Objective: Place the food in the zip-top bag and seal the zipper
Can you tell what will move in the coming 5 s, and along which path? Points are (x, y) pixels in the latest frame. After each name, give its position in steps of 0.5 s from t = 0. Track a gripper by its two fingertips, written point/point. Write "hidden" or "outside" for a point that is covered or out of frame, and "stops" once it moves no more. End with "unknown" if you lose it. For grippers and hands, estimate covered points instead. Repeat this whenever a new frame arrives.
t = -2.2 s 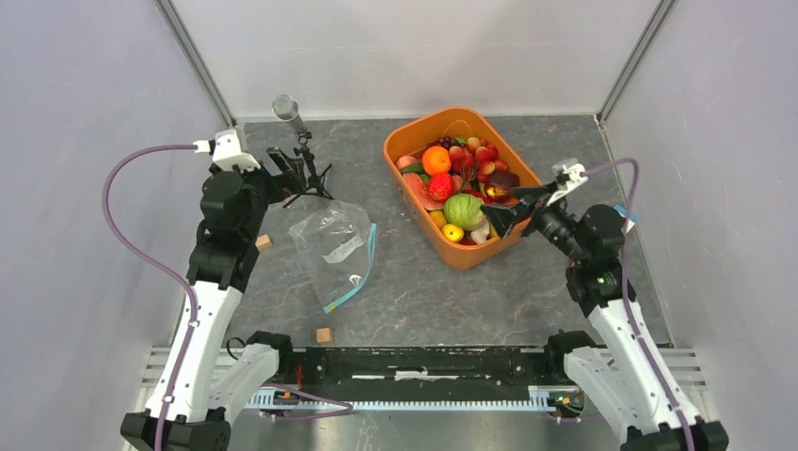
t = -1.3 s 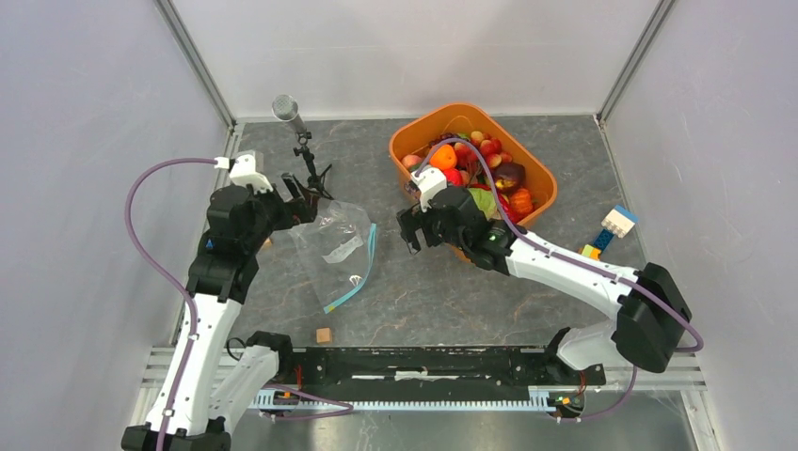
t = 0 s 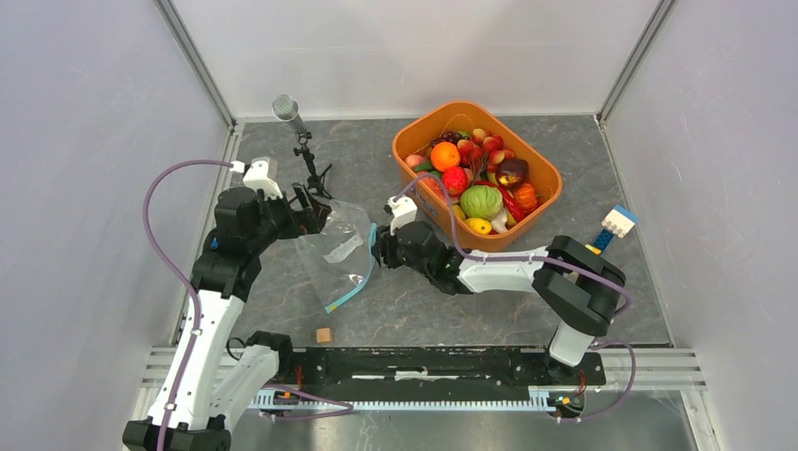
clear zip-top bag with blue zipper: (337, 253) (346, 252) (357, 250) (367, 249) (366, 250) (366, 251) (362, 251) (355, 252) (347, 258) (346, 261) (342, 263)
robot's left gripper: (297, 211)/(328, 208) (311, 223)/(338, 221) (349, 238)/(373, 247) (363, 257)/(382, 266) (368, 267)/(380, 272) (379, 271)/(382, 272) (353, 252)/(353, 252) (354, 252)/(354, 252) (358, 255)/(358, 255) (363, 258)/(363, 258) (331, 255)/(331, 255)
robot's right gripper: (371, 248)/(383, 243) (373, 244)/(373, 244) (391, 232)/(391, 232) (390, 238)/(390, 238) (392, 242)/(392, 242) (390, 241)/(390, 241) (401, 244)/(401, 244) (388, 247)/(400, 241) (373, 263)/(382, 260) (367, 266)/(371, 265) (387, 251)/(387, 251)

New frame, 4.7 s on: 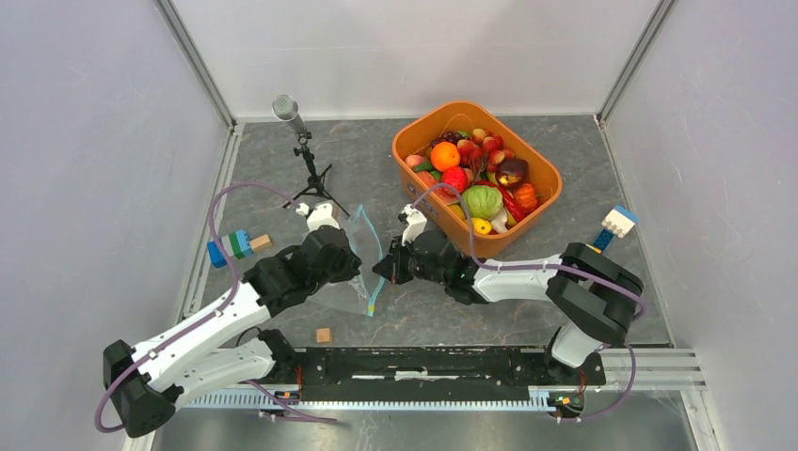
dark maroon fruit: (512, 172) (512, 172) (512, 172) (512, 172) hidden hidden hidden hidden (464, 194) (434, 227) (404, 259)
robot's left gripper: (358, 260)/(358, 260) (332, 256)/(332, 256) (347, 264)/(347, 264) (351, 262)/(351, 262) (352, 262)/(352, 262) (353, 263)/(353, 263) (353, 263)/(353, 263) (353, 264)/(353, 264) (362, 265)/(362, 265) (370, 267)/(370, 267) (375, 274)/(375, 274)
robot's right gripper: (375, 267)/(375, 267) (386, 253)/(386, 253) (375, 255)/(386, 247) (436, 201)/(459, 193) (495, 181)/(525, 181) (498, 171)/(530, 179) (502, 169)/(524, 176) (497, 166)/(523, 170) (441, 225)/(456, 206) (406, 298)/(409, 271) (387, 301)/(392, 276)

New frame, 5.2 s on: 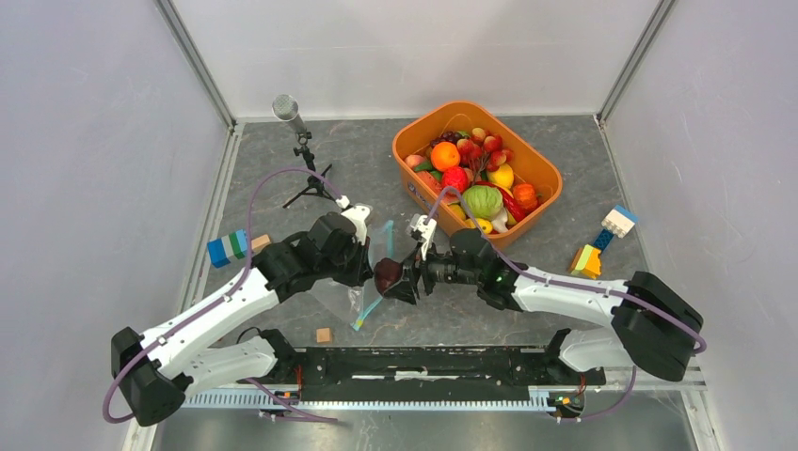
clear zip-top bag with blue zipper: (352, 275) (356, 274) (362, 269) (374, 255) (374, 251) (363, 228) (341, 229) (347, 247) (357, 237) (353, 237) (347, 245)
dark maroon fruit: (389, 275) (392, 266) (392, 259) (380, 260) (373, 266) (361, 246) (332, 256) (328, 282) (339, 267) (338, 257) (339, 260)
robot's left gripper: (372, 274)/(372, 274) (380, 277)/(380, 277) (387, 263)/(387, 263) (381, 255)/(381, 255) (379, 252)/(379, 252) (333, 226)/(333, 226) (340, 242)/(340, 242) (335, 276)/(335, 276) (334, 243)/(334, 243) (330, 244)/(330, 244) (335, 250)/(335, 250)
robot's right gripper: (385, 291)/(395, 270) (384, 283)/(399, 265) (383, 274)/(401, 253) (386, 271)/(405, 244) (400, 254)/(421, 238) (390, 231)/(390, 231) (357, 238)/(357, 238) (384, 240)/(384, 240) (388, 224)/(389, 222) (379, 233)/(387, 225) (401, 208)/(426, 188)

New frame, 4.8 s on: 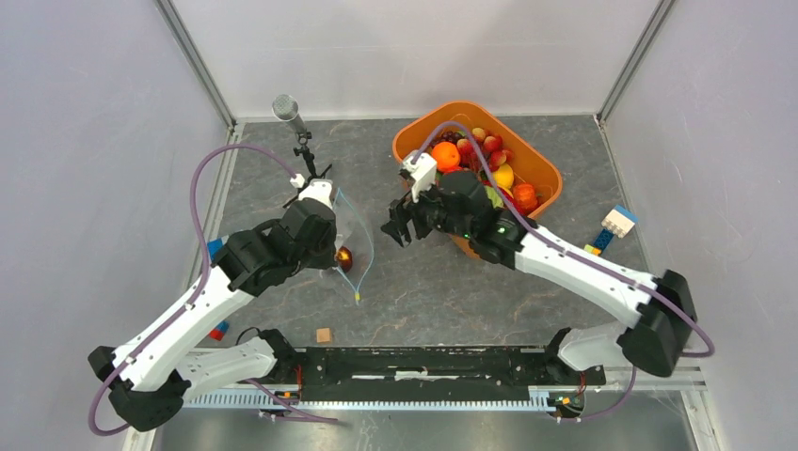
bright red round fruit: (454, 181) (454, 181) (454, 181) (454, 181) (454, 181) (454, 181) (462, 169) (423, 208) (395, 238) (378, 253) (370, 255)
robot's left gripper: (333, 249)/(333, 249) (343, 250)/(343, 250) (347, 251)/(347, 251) (346, 252)/(346, 252) (347, 253)/(347, 253) (348, 255)/(348, 255) (348, 255)/(348, 255) (351, 255)/(351, 255) (355, 256)/(355, 256) (359, 256)/(359, 256) (364, 254)/(364, 254)
robot's right gripper: (383, 225)/(404, 204) (457, 208)/(488, 198) (475, 223)/(501, 216) (478, 222)/(499, 216) (455, 182)/(482, 175) (447, 183)/(466, 180) (456, 176)/(476, 172) (423, 219)/(434, 206) (383, 275)/(390, 258) (379, 259)/(393, 246) (366, 250)/(387, 231)

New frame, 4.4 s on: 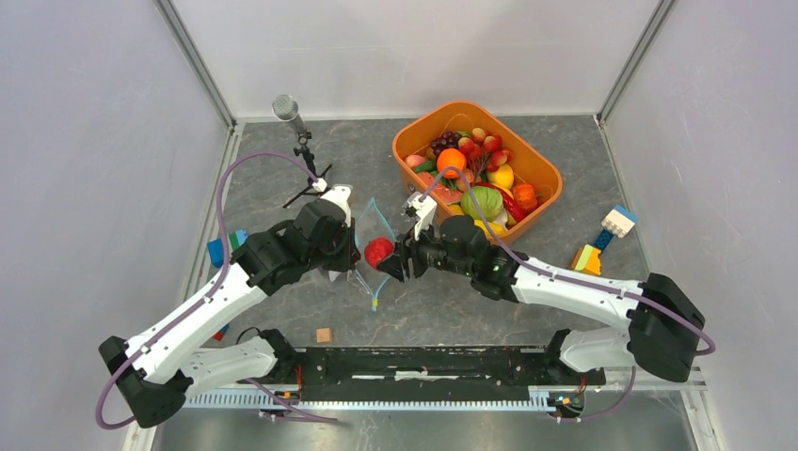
bright red round fruit: (379, 253) (371, 255) (363, 257) (361, 260) (362, 264) (360, 264) stops
round orange fruit: (451, 163) (451, 163) (451, 163) (451, 163) (451, 163) hidden hidden (441, 172) (448, 166) (455, 173) (451, 187)
robot's right gripper: (378, 264)/(391, 251) (369, 249)/(388, 233) (369, 255)/(388, 228) (421, 189)/(457, 177) (438, 172)/(471, 174) (436, 158)/(463, 163) (438, 164)/(461, 166) (433, 173)/(455, 172) (440, 170)/(463, 167) (447, 178)/(469, 172) (445, 195)/(464, 188)

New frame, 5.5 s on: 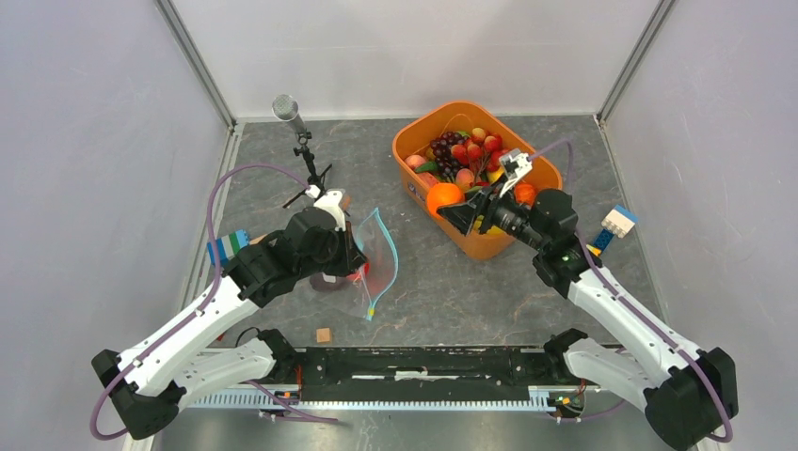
clear zip-top bag with blue zipper: (354, 264) (356, 263) (359, 265) (363, 264) (362, 252) (361, 254) (355, 247) (345, 252) stops
dark maroon fruit: (325, 278) (328, 280) (331, 281) (342, 288) (345, 282) (340, 285) hidden (313, 288) stops
bright red round fruit: (355, 268) (358, 268) (359, 270) (368, 272) (369, 256) (364, 262) (374, 260) (343, 258) stops
round orange fruit: (445, 201) (416, 237) (392, 259) (382, 255) (360, 279) (352, 286) (357, 277) (337, 284) stops
robot's left gripper: (365, 259)/(365, 259) (367, 255)/(367, 255) (370, 258)/(370, 258) (368, 256)/(368, 256) (356, 247)/(356, 247) (350, 246)/(350, 246) (315, 241)/(315, 241) (330, 241)/(330, 241) (339, 249)/(339, 249) stops
robot's right gripper: (439, 209)/(454, 197) (415, 244)/(427, 227) (387, 272)/(400, 254) (373, 264)/(393, 240) (383, 253)/(405, 226) (392, 254)/(394, 253) (377, 235)/(377, 235) (374, 235)/(377, 232) (406, 209)/(433, 190) (476, 176)/(507, 170) (453, 166)/(476, 159)

